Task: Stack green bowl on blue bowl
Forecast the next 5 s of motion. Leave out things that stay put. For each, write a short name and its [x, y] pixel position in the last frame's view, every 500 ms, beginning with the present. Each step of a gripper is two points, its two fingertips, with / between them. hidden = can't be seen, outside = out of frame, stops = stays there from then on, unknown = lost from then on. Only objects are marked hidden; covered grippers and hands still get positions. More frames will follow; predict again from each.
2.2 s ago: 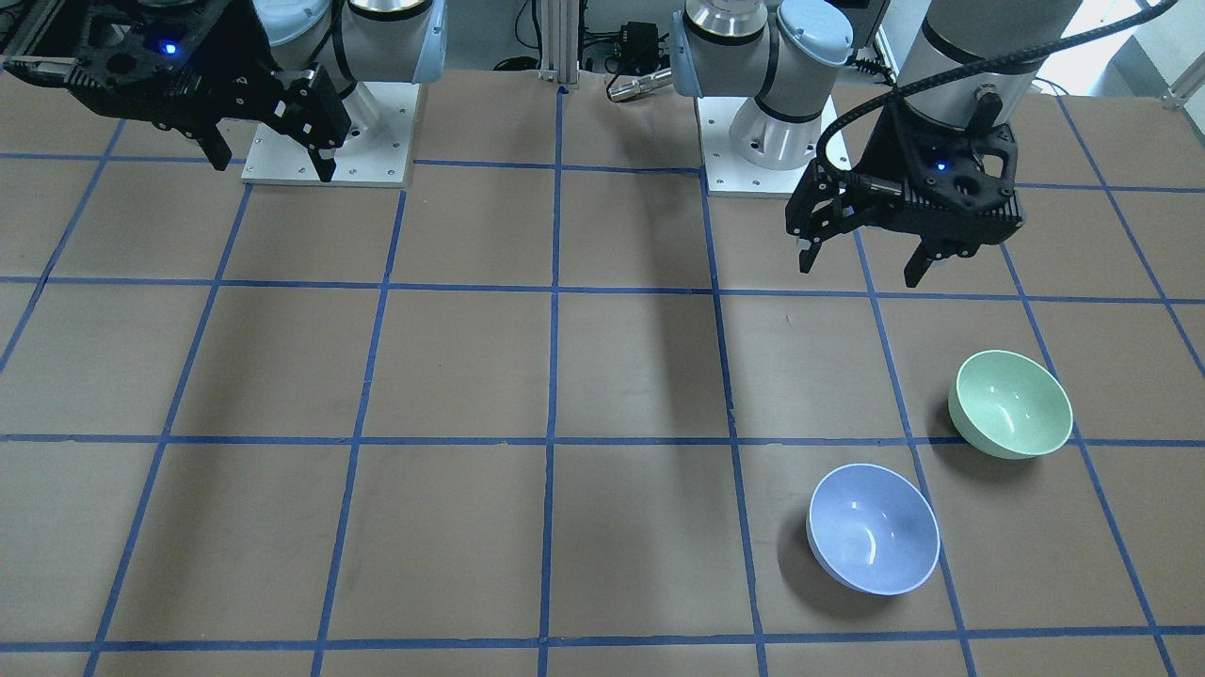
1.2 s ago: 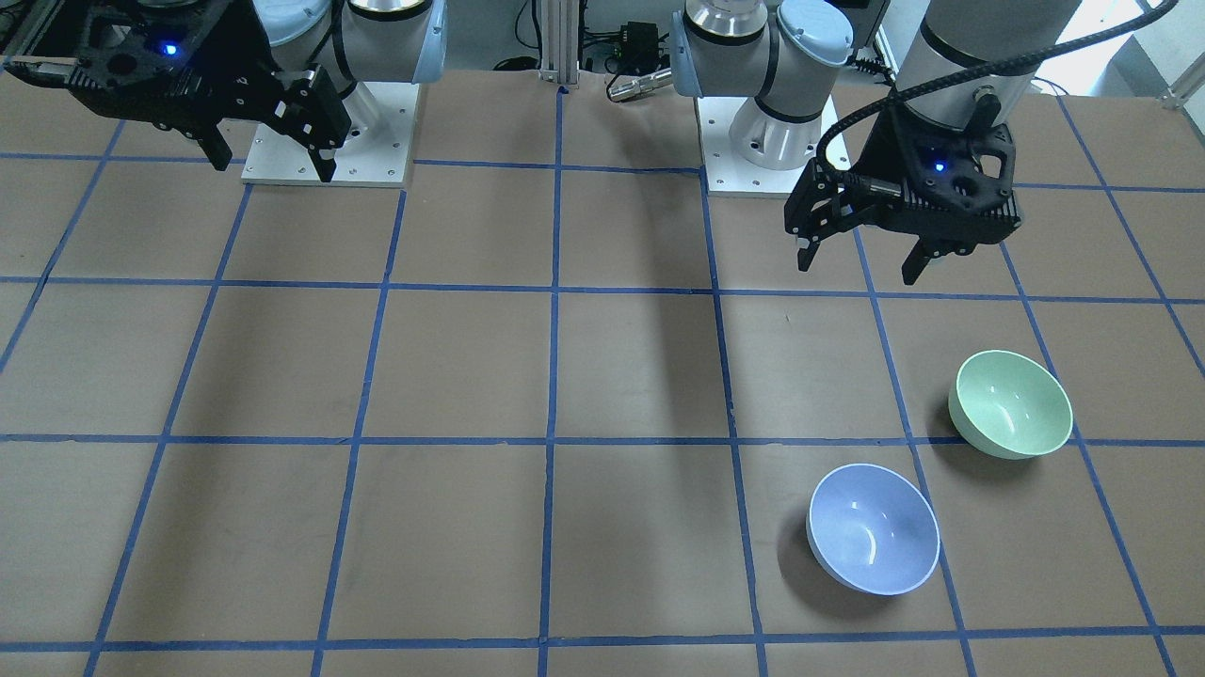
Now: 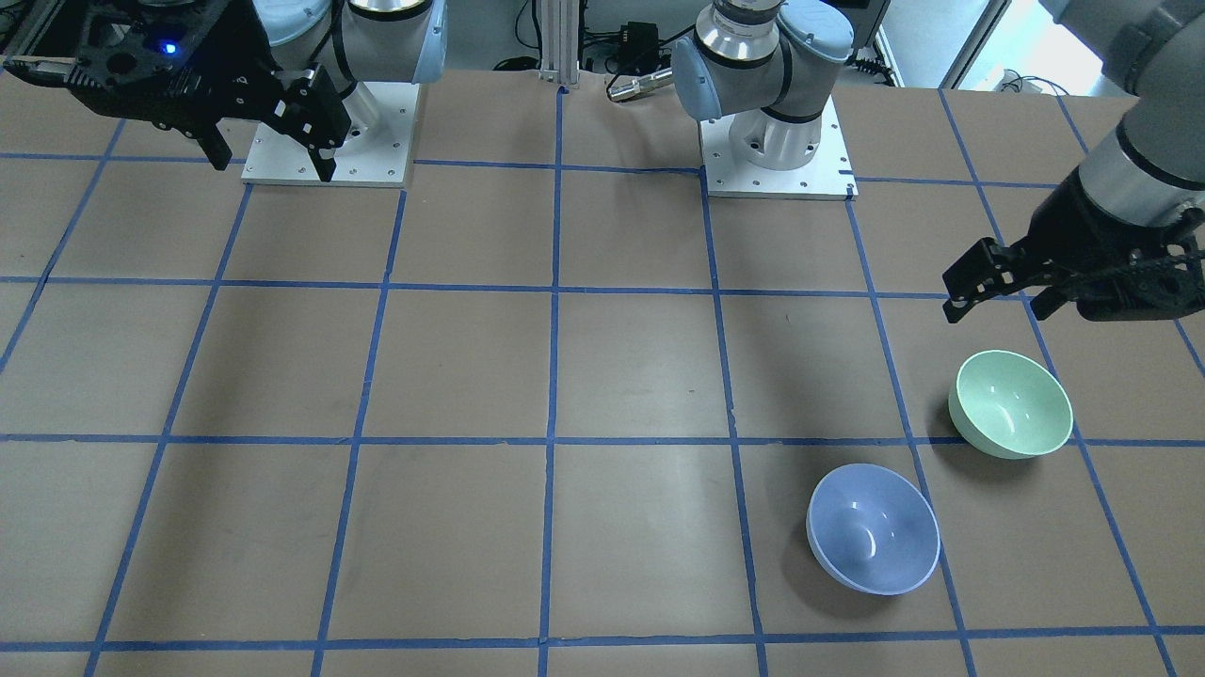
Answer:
green bowl: [1011, 404] [1011, 404] [1011, 404] [1011, 404] [1011, 404] [1011, 404] [1011, 404] [1015, 403] [1019, 401] [1021, 400] [973, 440]
robot's left gripper: [1025, 313]/[945, 315] [1097, 330]/[1029, 334] [1116, 370]/[1057, 368] [1105, 404]/[1050, 392] [1077, 416]/[1027, 402] [1048, 411]/[1001, 397] [1033, 411]/[1002, 401] [1020, 409]/[1013, 407] [1034, 410]/[1028, 408] [1040, 412]/[1034, 411] [1017, 441]/[1011, 440]

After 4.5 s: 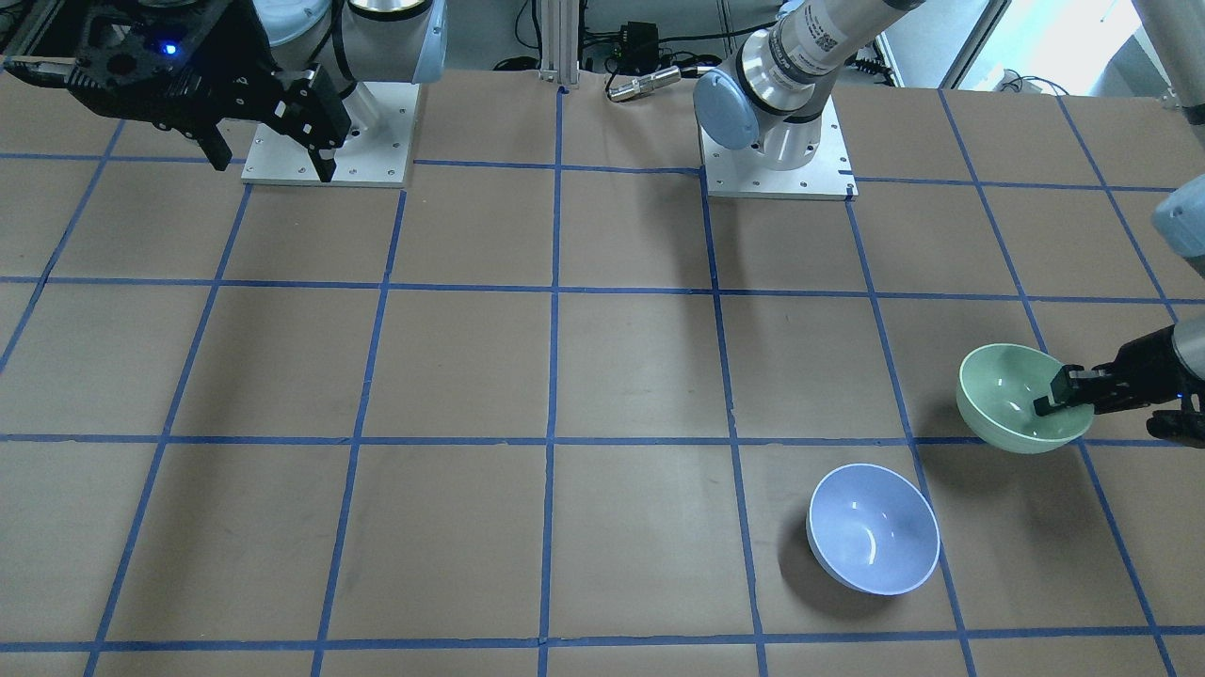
green bowl: [1022, 399] [974, 439] [926, 480] [908, 497] [903, 504] [898, 510] [890, 516] [883, 522] stops
robot's left gripper: [1040, 412]/[1034, 410] [1019, 440]/[1013, 439] [940, 474]/[935, 475] [919, 500]/[913, 501] [916, 502]/[910, 503] [914, 502]/[909, 503] [921, 499]/[901, 503] [956, 482]/[905, 490] [967, 409]/[900, 413] [896, 325]/[810, 323] [870, 263]/[777, 252]

